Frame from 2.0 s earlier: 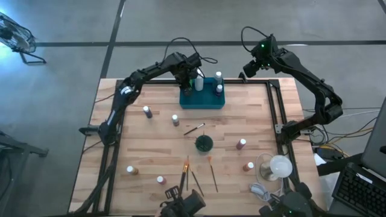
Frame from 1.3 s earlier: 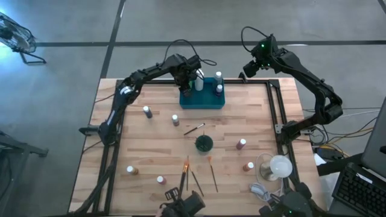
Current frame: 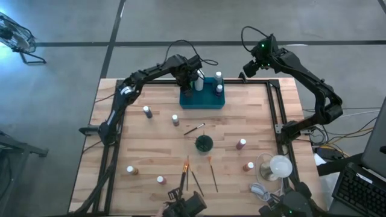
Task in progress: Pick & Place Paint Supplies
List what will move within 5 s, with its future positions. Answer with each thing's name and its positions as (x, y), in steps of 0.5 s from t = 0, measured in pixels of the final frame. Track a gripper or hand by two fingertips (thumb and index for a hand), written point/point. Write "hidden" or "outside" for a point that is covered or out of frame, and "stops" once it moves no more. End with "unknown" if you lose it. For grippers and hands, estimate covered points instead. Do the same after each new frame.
robot's left gripper: (183, 86)/(185, 90) (181, 84)/(184, 92) (179, 77)/(183, 86) (171, 75)/(176, 85) (166, 78)/(170, 88) (161, 81)/(165, 91) stops
robot's right gripper: (250, 64)/(256, 59) (250, 64)/(256, 59) (250, 64)/(257, 59) (243, 77)/(249, 70) (247, 98)/(253, 91) (244, 129)/(247, 121) (244, 147)/(248, 136) (242, 145)/(245, 136) (240, 147)/(244, 138) stops

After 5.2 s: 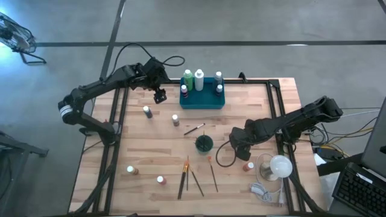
magenta paint bottle: hidden hidden (226, 107) (218, 96) (212, 86) stops
hand on the right: outside outside outside outside outside (227, 206)/(231, 197) (225, 204)/(229, 196) (224, 202)/(228, 192) (224, 201)/(228, 190) stops
robot's right gripper: (241, 145)/(242, 140) (241, 143)/(242, 139) (233, 123)/(234, 119) (220, 94)/(221, 90) (210, 83)/(211, 80) (208, 83)/(208, 80) (208, 86)/(208, 83) (208, 84)/(208, 81) (208, 85)/(208, 80) (206, 84)/(206, 76) (207, 81)/(207, 72)

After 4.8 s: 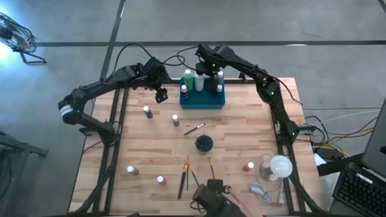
robot's left gripper: (162, 79)/(166, 89) (155, 84)/(160, 94) (147, 89)/(150, 99) (140, 94)/(144, 103) (139, 100)/(144, 108) (140, 103)/(146, 110) (143, 104)/(149, 111) stops
robot's right gripper: (206, 83)/(206, 74) (210, 82)/(210, 73) (230, 103)/(231, 94) (238, 121)/(240, 113) (232, 121)/(234, 113) stops

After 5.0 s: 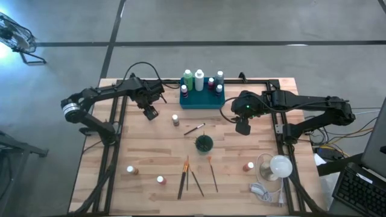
dark blue paint bottle: (148, 112) (148, 112) (148, 112) (148, 112) (149, 110) (152, 105) stops
robot's left gripper: (145, 105)/(149, 111) (144, 106)/(148, 112) (145, 106)/(148, 111) (146, 107)/(148, 111) (147, 105)/(149, 108) (153, 95)/(155, 99) stops

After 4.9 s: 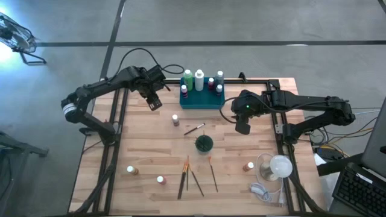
dark blue paint bottle: (153, 103) (153, 103) (162, 100) (174, 95) (179, 94) (180, 94) (182, 95) (183, 96) stops
robot's left gripper: (152, 94)/(154, 98) (152, 94)/(154, 98) (163, 92)/(165, 96) (178, 86)/(179, 91) (179, 86)/(181, 90) (182, 83)/(183, 87) (183, 89)/(183, 93) (182, 93)/(182, 97) (183, 93)/(183, 97) stops
robot's right gripper: (232, 117)/(232, 112) (231, 118)/(233, 111) (232, 118)/(233, 110) (243, 114)/(245, 107) (242, 107)/(244, 101) (241, 98)/(242, 94) stops

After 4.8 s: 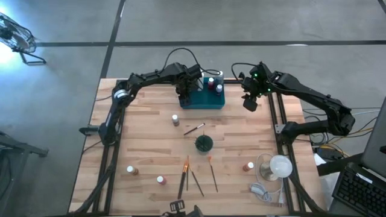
robot's left gripper: (184, 94)/(185, 99) (183, 93)/(184, 99) (184, 88)/(185, 97) (181, 83)/(183, 92) (176, 81)/(179, 90) (175, 91)/(178, 100) (165, 100)/(170, 107) (165, 106)/(173, 112) (169, 111)/(176, 118) (171, 113)/(178, 120) (173, 114)/(179, 121)

